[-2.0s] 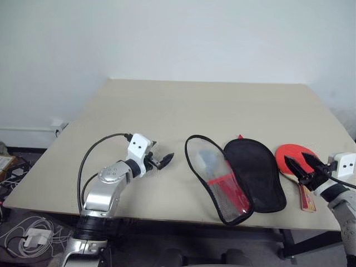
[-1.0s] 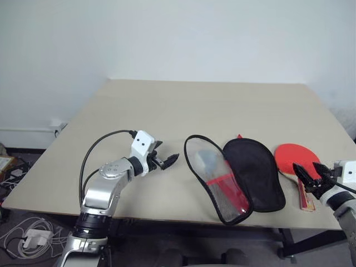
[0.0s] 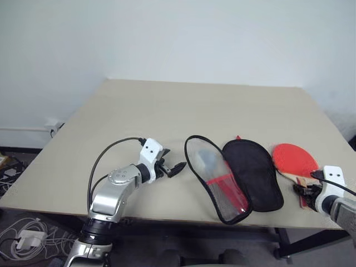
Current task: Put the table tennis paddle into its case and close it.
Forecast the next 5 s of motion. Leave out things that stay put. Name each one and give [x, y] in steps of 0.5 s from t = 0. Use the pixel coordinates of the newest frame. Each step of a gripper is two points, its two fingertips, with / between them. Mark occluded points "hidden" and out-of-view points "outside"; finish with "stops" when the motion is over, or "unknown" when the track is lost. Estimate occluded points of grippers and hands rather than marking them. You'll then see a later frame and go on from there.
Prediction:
red table tennis paddle: [296, 169] [298, 165] [270, 158] [255, 165] [255, 167] stops
red and black paddle case: [235, 177] [235, 177] [235, 177] [235, 177] [236, 176] [236, 176] [252, 167] [255, 171] stops
left gripper: [186, 162]/[170, 150] [186, 163]/[170, 151] [189, 164]/[175, 150] [191, 165]/[178, 152] [192, 165]/[177, 152] [195, 164]/[183, 147] [243, 155]/[229, 136] [234, 177]/[222, 159] [243, 185]/[233, 173] [249, 180]/[242, 175] [248, 176]/[243, 172]
right gripper: [293, 186]/[305, 187] [299, 184]/[308, 184] [275, 179]/[284, 178] [259, 184]/[268, 182] [258, 187]/[269, 181] [259, 156]/[278, 154] [277, 133]/[297, 132] [268, 151]/[288, 150] [264, 154]/[284, 151] [265, 154]/[286, 152] [263, 158]/[283, 155]

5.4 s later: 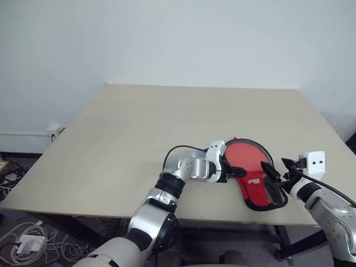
red table tennis paddle: [252, 169] [256, 173] [259, 184] [239, 194] [240, 199] [238, 197] stops
red and black paddle case: [254, 173] [258, 179] [261, 193] [239, 204] [241, 210] [239, 208] [238, 206] stops
blue and white plush zipper charm: [203, 161] [204, 162] [204, 162] [192, 164] [191, 167] [192, 167] [192, 169] [192, 169] [192, 171] [198, 158] [206, 146]
left gripper: [247, 173]/[244, 171] [243, 177]/[240, 174] [241, 191]/[239, 187] [219, 200]/[216, 196] [220, 206]/[218, 203] [210, 184]/[209, 181] [200, 160]/[200, 159] [200, 161]/[190, 151] [201, 178]/[192, 165] [205, 161]/[198, 152] [213, 147]/[206, 141]
right gripper: [261, 161]/[281, 158] [260, 152]/[280, 149] [261, 146]/[279, 145] [262, 144]/[281, 143] [256, 144]/[275, 142] [237, 157]/[254, 151] [218, 170]/[234, 161] [212, 181]/[226, 170] stops

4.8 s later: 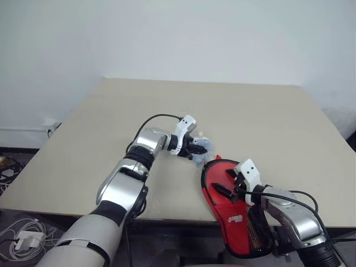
blue and white plush zipper charm: [201, 150] [216, 144] [232, 143] [236, 159] [230, 163] [228, 164] [231, 163] [235, 161] [251, 156] [270, 159] [295, 197]
left gripper: [207, 151]/[201, 145] [223, 146]/[217, 140] [241, 146]/[234, 139] [250, 149]/[241, 137] [234, 168]/[228, 153] [226, 187]/[222, 168] [231, 198]/[227, 178] [236, 199]/[232, 179] [237, 199]/[232, 179] [238, 199]/[233, 179] [241, 201]/[236, 181]
right gripper: [211, 184]/[226, 170] [211, 184]/[226, 170] [211, 184]/[226, 170] [211, 184]/[225, 171] [228, 162]/[242, 153] [234, 156]/[248, 150] [229, 168]/[242, 162] [234, 167]/[242, 163] [250, 161]/[256, 158] [269, 163]/[274, 160] [297, 203]/[303, 196]

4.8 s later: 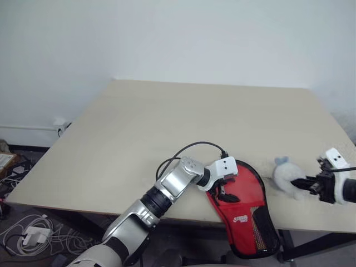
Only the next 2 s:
blue and white plush zipper charm: [289, 177] [303, 227] [307, 264] [290, 263] [287, 256]
left gripper: [240, 200]/[235, 180] [243, 202]/[238, 182] [245, 202]/[240, 182] [244, 202]/[239, 182] [227, 167]/[220, 150]
right gripper: [290, 182]/[296, 177] [307, 234]/[312, 225] [316, 266]/[322, 266] [320, 266]/[331, 259] [276, 159]/[296, 152]

